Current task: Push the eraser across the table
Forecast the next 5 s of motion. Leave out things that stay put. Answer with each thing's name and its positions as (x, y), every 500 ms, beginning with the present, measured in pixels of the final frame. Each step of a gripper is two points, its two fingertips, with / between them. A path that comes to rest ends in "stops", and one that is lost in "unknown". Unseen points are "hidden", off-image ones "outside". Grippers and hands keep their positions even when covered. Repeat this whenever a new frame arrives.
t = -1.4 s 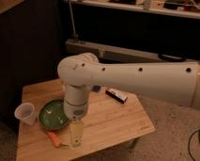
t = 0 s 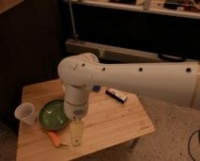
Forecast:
robot's right gripper: (75, 144)/(68, 117) (75, 144)/(68, 117) (77, 143)/(71, 116) (92, 126)/(88, 101) (103, 109)/(100, 89) (113, 91)/(113, 85) (122, 83)/(122, 82) (122, 83)/(122, 82) (124, 83)/(124, 82) (122, 83)/(122, 82) (118, 88)/(118, 87)

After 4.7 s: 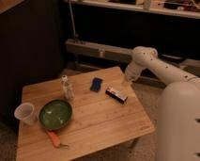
black and white eraser: (117, 96) (117, 96) (117, 96) (117, 96) (117, 96) (116, 96) (114, 97) (108, 100) (102, 102) (96, 103) (92, 105)
robot's right gripper: (121, 84)/(121, 83) (117, 88)/(117, 87) (117, 86)/(117, 85) (119, 84)/(119, 83) (120, 88)/(120, 87) (119, 90)/(119, 89) (117, 93)/(116, 92) (112, 101)/(111, 100) (104, 101)/(104, 100) (101, 102)/(100, 101) (93, 105)/(93, 104)

